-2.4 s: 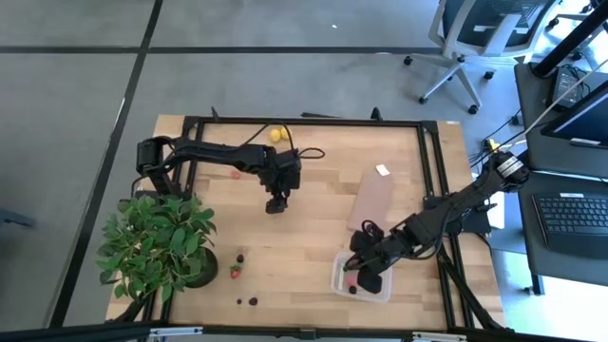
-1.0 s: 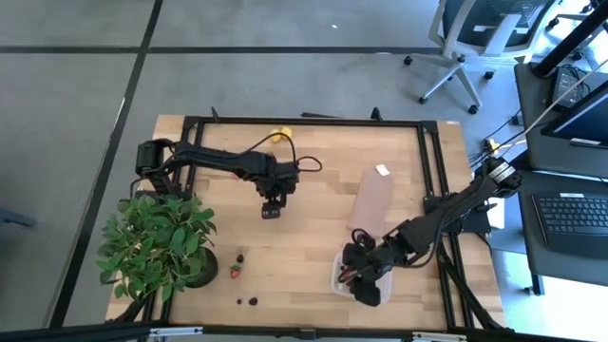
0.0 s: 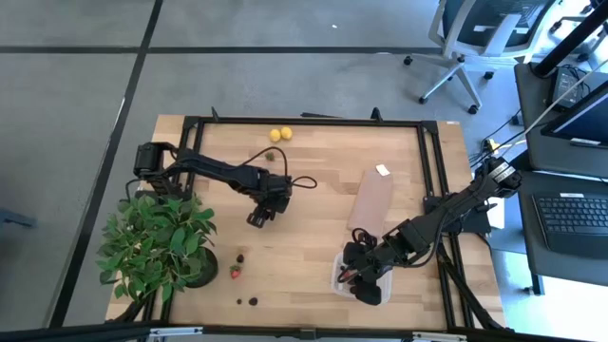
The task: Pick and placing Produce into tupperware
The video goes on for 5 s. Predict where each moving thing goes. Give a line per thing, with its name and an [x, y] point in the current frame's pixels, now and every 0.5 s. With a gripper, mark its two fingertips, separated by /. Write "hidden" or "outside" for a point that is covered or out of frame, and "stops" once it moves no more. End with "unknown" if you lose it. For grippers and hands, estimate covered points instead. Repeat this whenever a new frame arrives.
robot's left gripper: [277, 203]/[272, 213] [277, 206]/[274, 211] [289, 199]/[289, 201] [293, 194]/[292, 194] [304, 170]/[304, 170] [303, 164]/[304, 164] stops
robot's right gripper: [350, 284]/[351, 271] [350, 284]/[351, 271] [343, 263]/[347, 252] [348, 213]/[354, 203] [340, 191]/[344, 179] [323, 199]/[322, 188] [313, 200]/[313, 190] [316, 200]/[316, 192] [316, 196]/[316, 196] [325, 199]/[325, 199] [336, 216]/[335, 216]

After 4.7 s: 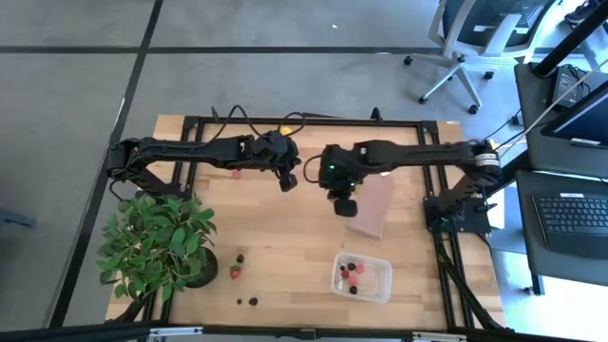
robot's left gripper: [301, 160]/[301, 161] [300, 167]/[300, 168] [289, 195]/[289, 202] [280, 208]/[278, 217] [278, 211]/[273, 225] [278, 209]/[275, 224] [274, 206]/[269, 221] [248, 205]/[244, 220] [248, 204]/[245, 216] [245, 184]/[245, 193] [246, 212]/[245, 220]
robot's right gripper: [329, 200]/[329, 200] [342, 239]/[342, 239] [340, 280]/[340, 280] [345, 273]/[345, 273] [346, 278]/[347, 272] [348, 275]/[351, 263] [344, 266]/[347, 253] [340, 260]/[343, 248] [337, 260]/[339, 247] stops

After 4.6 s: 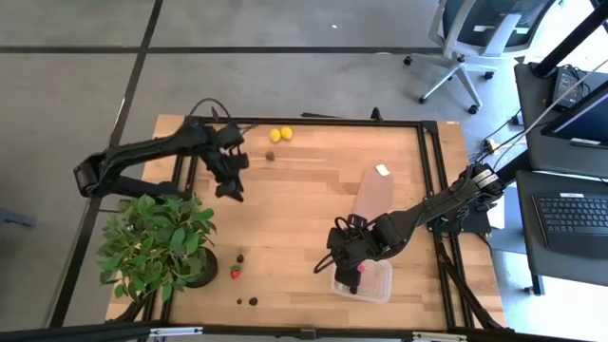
robot's left gripper: [244, 193]/[243, 201] [247, 214]/[246, 223] [251, 225]/[249, 237] [248, 244]/[245, 255] [246, 253]/[241, 264] [246, 251]/[242, 264] [247, 245]/[243, 258] stops

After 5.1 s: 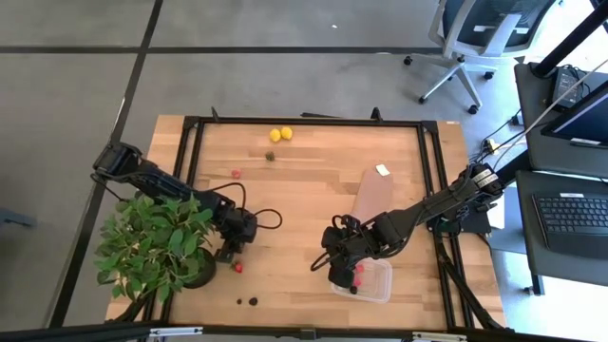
robot's left gripper: [245, 244]/[241, 252] [238, 243]/[233, 254] [238, 241]/[234, 251] [238, 240]/[236, 246] [251, 234]/[250, 239] [295, 176]/[295, 181] [315, 142]/[316, 148] [313, 136]/[315, 143] [313, 136]/[314, 143] [311, 133]/[313, 141] [311, 131]/[313, 139]
robot's right gripper: [328, 261]/[331, 249] [328, 261]/[331, 249] [328, 261]/[331, 249] [328, 261]/[331, 249] [322, 253]/[329, 244] [320, 208]/[327, 200] [332, 149]/[340, 142] [333, 141]/[341, 131] [316, 140]/[330, 130] [310, 141]/[323, 131] [302, 143]/[314, 134]

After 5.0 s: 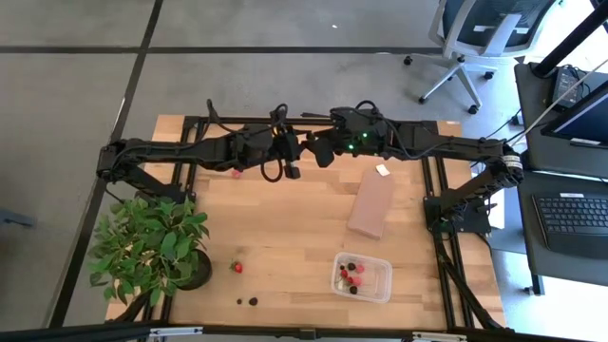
blackberry: [311, 138] [311, 138] hidden hidden hidden hidden hidden hidden hidden hidden [348, 274]
robot's left gripper: [311, 131]/[313, 139] [312, 131]/[314, 138] [312, 131]/[314, 139] [305, 152]/[305, 163] [295, 187]/[294, 196] [286, 191]/[286, 199] [277, 208]/[277, 216] [275, 210]/[274, 224] [257, 226]/[253, 242] [248, 243]/[238, 259] [250, 255]/[238, 271]
robot's right gripper: [302, 143]/[314, 134] [301, 141]/[309, 135] [304, 139]/[307, 136] [316, 164]/[319, 160] [350, 231]/[349, 225] [353, 258]/[353, 252] [354, 279]/[355, 272] [353, 284]/[357, 265] [355, 280]/[359, 261] [330, 268]/[335, 247] [323, 258]/[330, 237]

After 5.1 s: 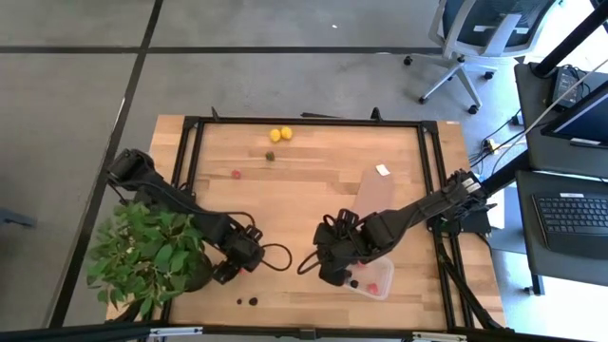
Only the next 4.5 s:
red strawberry: [240, 267] hidden hidden hidden hidden hidden [341, 204] [344, 185] [350, 190] [351, 247]
potted green plant: [148, 258] [150, 259] [149, 260] [157, 274] [148, 272] [139, 271] stops
robot's left gripper: [250, 257]/[239, 271] [248, 256]/[236, 270] [245, 260]/[236, 270] [245, 260]/[239, 266] [252, 252]/[247, 258] [289, 230]/[286, 237] [338, 209]/[335, 219] [347, 176]/[346, 186] [355, 185]/[354, 196] [357, 245]/[352, 254]
robot's right gripper: [323, 258]/[329, 237] [323, 258]/[330, 238] [323, 258]/[330, 237] [325, 261]/[331, 240] [325, 261]/[332, 240] [348, 247]/[358, 228] [355, 237]/[365, 218] [368, 217]/[376, 196] [391, 162]/[401, 143] [385, 158]/[397, 140]

